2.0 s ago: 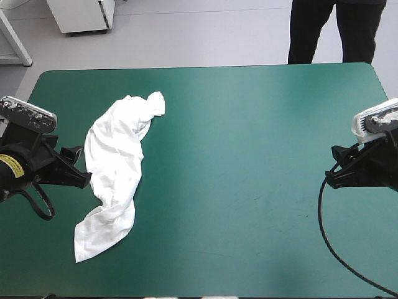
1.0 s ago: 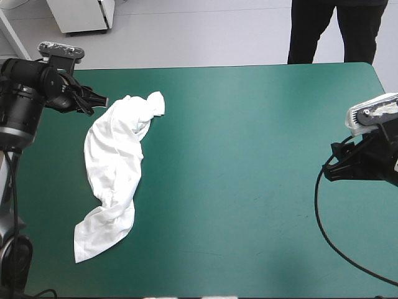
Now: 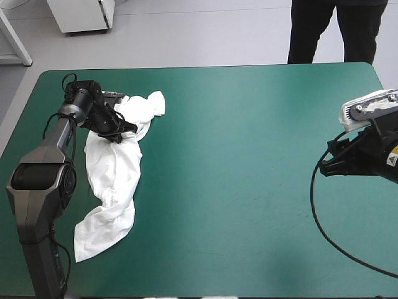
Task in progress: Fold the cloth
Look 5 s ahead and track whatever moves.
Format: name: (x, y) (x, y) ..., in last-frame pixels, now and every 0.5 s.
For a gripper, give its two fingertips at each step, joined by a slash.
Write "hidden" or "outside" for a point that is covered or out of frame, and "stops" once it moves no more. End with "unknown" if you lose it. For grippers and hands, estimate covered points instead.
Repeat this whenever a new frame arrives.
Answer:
white T-shirt: (116, 173) (153, 179) (223, 200) stops
left gripper: (119, 140)/(114, 141) (183, 152)/(178, 153) (243, 198)/(238, 197) (247, 194)/(238, 189) (221, 146)/(204, 160) (135, 192)/(121, 208) (135, 202)/(124, 211) (135, 212)/(127, 215) (135, 219)/(130, 218) (135, 219)/(130, 218) (150, 216)/(146, 217)
right gripper: (328, 143)/(334, 154) (335, 143)/(340, 154) (338, 143)/(343, 154) (335, 143)/(340, 154) (335, 143)/(340, 154) (331, 145)/(336, 156) (331, 148)/(336, 161) (330, 152)/(336, 165) (322, 161)/(331, 177) (313, 154)/(323, 176) (317, 201)/(342, 199)

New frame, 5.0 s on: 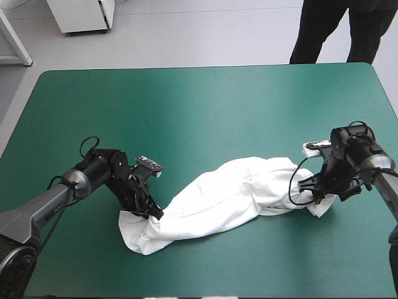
white T-shirt: (225, 199) (225, 199) (223, 196) (217, 181) (207, 154) (205, 214) (221, 207) (237, 183) (242, 175) stops
left gripper: (150, 216)/(146, 217) (150, 216)/(146, 217) (142, 201)/(138, 202) (109, 155)/(106, 158) (24, 92)/(20, 96) outside (76, 93)/(73, 98) (126, 93)/(123, 96) (160, 101)/(154, 103) (161, 96)/(149, 100) (155, 179)/(140, 196)
right gripper: (317, 201)/(343, 199) (317, 202)/(337, 201) (320, 184)/(324, 184) (337, 140)/(341, 144) (394, 73)/(397, 78) outside (365, 80)/(368, 85) (327, 88)/(330, 92) (298, 108)/(303, 109) (309, 98)/(327, 103) (327, 137)/(341, 145)

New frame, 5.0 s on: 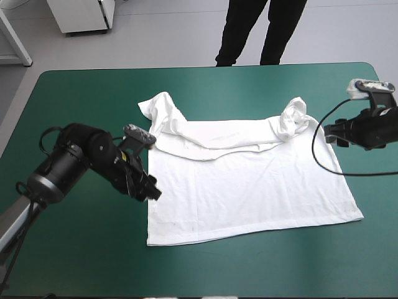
white T-shirt: (241, 174) (241, 174) (241, 174) (242, 174) (243, 174) (243, 174) (241, 173) (237, 168) (221, 173) (198, 186) (202, 180)
left gripper: (155, 181)/(139, 198) (158, 224)/(141, 241) (164, 229)/(150, 239) (163, 234)/(152, 235) (163, 234)/(157, 234) (163, 234)/(157, 234) (159, 227)/(154, 229) (148, 210)/(145, 213) (102, 168)/(99, 172) (32, 108)/(29, 114) outside
right gripper: (327, 138)/(341, 146) (323, 176)/(333, 199) (323, 178)/(334, 201) (326, 183)/(337, 204) (329, 198)/(345, 211) (340, 210)/(365, 211) (341, 208)/(360, 209) (334, 191)/(343, 193) (349, 147)/(352, 151) (380, 84)/(382, 92) outside

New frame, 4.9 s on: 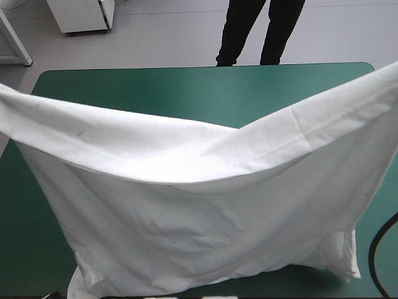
white T-shirt: (200, 192) (215, 96) (194, 45) (200, 53) (203, 81) (205, 97) (207, 113) (206, 155) (209, 181) (214, 193) (215, 196)
left gripper: outside outside outside outside (127, 65)/(124, 68) (123, 104)/(119, 107) (119, 142)/(115, 145) (112, 205)/(109, 209) (111, 245)/(107, 249) (113, 273)/(109, 276) (117, 246)/(111, 253)
right gripper: outside outside outside outside (294, 53)/(297, 56) (300, 80)/(303, 83) (306, 108)/(310, 111) (315, 178)/(319, 180) (323, 239)/(327, 242) (327, 269)/(331, 272) (320, 236)/(326, 244)

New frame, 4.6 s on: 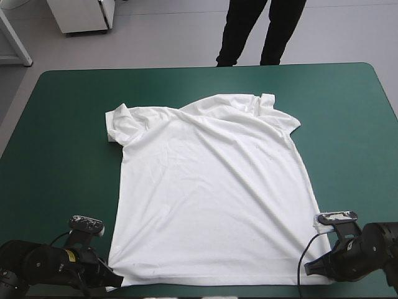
white T-shirt: (215, 195) (215, 196) (215, 197) (216, 197) (216, 197) (216, 197) (216, 197) (216, 197) (216, 197) (216, 197) (210, 161)
left gripper: (113, 278)/(109, 282) (117, 237)/(111, 245) (122, 196)/(113, 207) (126, 166)/(114, 178) (133, 175)/(112, 176) (136, 177)/(117, 175) (136, 175)/(125, 174) (136, 173)/(132, 174) (137, 173)/(133, 174) (136, 164)/(132, 164) (104, 110)/(100, 114)
right gripper: (327, 274)/(332, 277) (318, 225)/(325, 234) (310, 176)/(317, 192) (301, 138)/(310, 157) (295, 134)/(302, 153) (292, 140)/(301, 153) (290, 151)/(306, 157) (289, 161)/(307, 159) (294, 161)/(298, 160) (282, 162)/(286, 161) (302, 109)/(306, 111)

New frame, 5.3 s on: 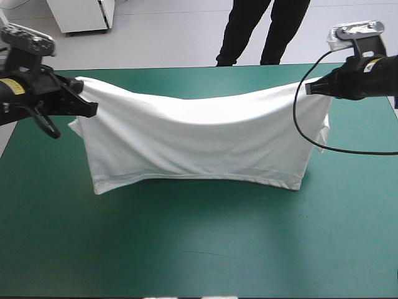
white T-shirt: (201, 136) (191, 122) (200, 80) (209, 72) (213, 110) (213, 124) (212, 137) (211, 147) (210, 159) stops
left gripper: (83, 82)/(80, 87) (43, 57)/(40, 62) (73, 23)/(70, 28) (105, 30)/(101, 33) (124, 93)/(120, 95) (119, 131)/(115, 133) (115, 166)/(110, 168) (112, 179)/(107, 180) (112, 186)/(99, 191) (104, 158)/(91, 181) (114, 136)/(105, 153)
right gripper: (322, 86)/(325, 90) (349, 44)/(353, 51) (325, 19)/(328, 24) (304, 31)/(308, 35) (297, 94)/(302, 97) (301, 132)/(305, 133) (305, 166)/(309, 166) (306, 182)/(310, 182) (308, 193)/(316, 192) (307, 172)/(319, 186) (307, 136)/(316, 159)

